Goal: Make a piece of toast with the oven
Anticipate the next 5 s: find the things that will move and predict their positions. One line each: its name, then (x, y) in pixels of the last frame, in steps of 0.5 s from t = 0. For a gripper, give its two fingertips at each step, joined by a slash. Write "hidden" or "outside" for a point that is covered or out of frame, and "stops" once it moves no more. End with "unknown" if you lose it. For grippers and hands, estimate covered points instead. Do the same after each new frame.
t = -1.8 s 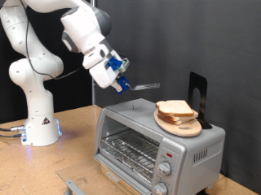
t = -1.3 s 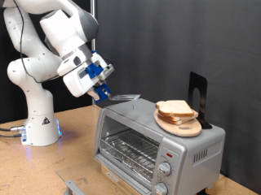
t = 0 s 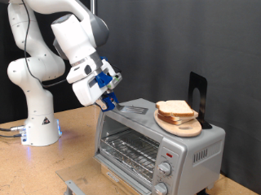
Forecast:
spatula with blue grip block: (115, 104) (124, 105) (130, 104) (130, 102) (129, 99) (129, 98) (132, 101) (139, 104) (146, 104) (152, 105) (153, 105)
slice of white bread: (175, 108) (175, 108) (175, 108) (174, 108) (174, 107) (174, 108) (176, 109) (182, 110) (184, 110) (185, 111) (186, 111)
gripper: (107, 107)/(112, 101) (115, 109)/(120, 103) (121, 107)/(125, 101) (122, 105)/(125, 99) (121, 101)/(124, 95) (120, 101)/(124, 95) (124, 105)/(128, 99) (131, 107)/(135, 101) (139, 107)/(143, 101) (144, 108)/(148, 103) (146, 110)/(150, 104)

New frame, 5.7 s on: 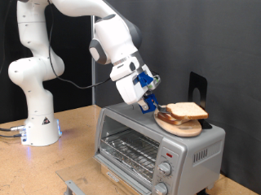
spatula with blue grip block: (155, 106) (149, 96) (143, 93) (124, 96) (105, 100) (93, 104) (80, 109) (66, 117) (62, 139) (66, 141) (82, 143)
slice of white bread: (187, 111) (181, 99) (174, 95) (154, 97) (135, 99) (122, 104) (109, 109) (95, 119) (90, 144) (94, 147) (110, 148)
gripper: (147, 108)/(151, 103) (142, 99)/(146, 95) (135, 96)/(139, 91) (122, 102)/(125, 97) (98, 103)/(102, 97) (83, 104)/(89, 99) (79, 106)/(84, 101) (59, 121)/(66, 115) (53, 142)/(61, 134) (57, 145)/(64, 137) (73, 146)/(78, 139)

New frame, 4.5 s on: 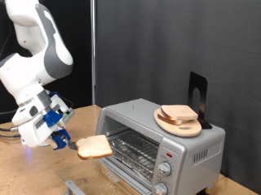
spatula with blue grip block: (66, 141) (82, 143) (88, 140) (95, 138) (99, 136) (96, 138) (92, 139) (90, 139) (100, 136) (96, 137) (87, 139)
slice of white bread: (94, 147) (110, 148) (117, 146) (124, 143) (129, 142) (126, 147) (124, 148) (127, 148) (137, 145) (140, 145) (140, 146)
gripper: (57, 145)/(64, 137) (73, 146)/(78, 139) (85, 147)/(89, 140) (91, 146)/(92, 141) (95, 139)/(95, 134) (91, 141)/(92, 136) (87, 143)/(87, 137) (83, 144)/(85, 138) (95, 139)/(95, 134) (96, 140)/(96, 134) (81, 144)/(82, 137)

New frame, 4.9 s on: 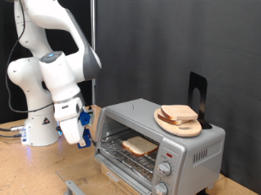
spatula with blue grip block: (90, 139) (75, 138) (72, 131) (74, 115) (86, 104) (107, 94) (125, 88) (136, 89) (140, 98) (142, 100) (143, 101)
gripper: (84, 143)/(86, 137) (68, 142)/(70, 134) (66, 137)/(68, 129) (66, 120)/(69, 113) (75, 111)/(77, 105) (101, 99)/(101, 94) (120, 92)/(119, 88) (132, 91)/(130, 88) (136, 100)/(134, 96) (138, 104)/(135, 97) (138, 106)/(134, 101)

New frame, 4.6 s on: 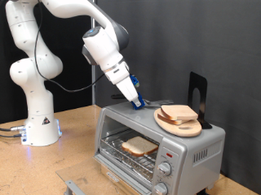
gripper: (138, 104)/(135, 97) (138, 107)/(134, 102) (138, 108)/(133, 103) (140, 102)/(135, 98) (138, 90)/(135, 85) (128, 91)/(126, 85) (106, 91)/(105, 85) (84, 90)/(87, 84) (72, 87)/(76, 73) (59, 96)/(64, 77) (54, 103)/(61, 80)

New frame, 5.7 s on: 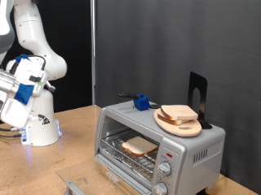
glass oven door with grey handle: (99, 185) (99, 185) (99, 185) (99, 185) (99, 185) (99, 185) (99, 185) (99, 184) (100, 179) (102, 169) (107, 162)
gripper: (44, 116)/(54, 93) (30, 129)/(41, 106) (28, 135)/(38, 111) (26, 152)/(38, 128) (25, 171)/(38, 147) (20, 186)/(34, 162) (41, 187)/(52, 163) (62, 181)/(71, 158) (70, 169)/(76, 145) (74, 148)/(76, 123) (83, 133)/(85, 107)

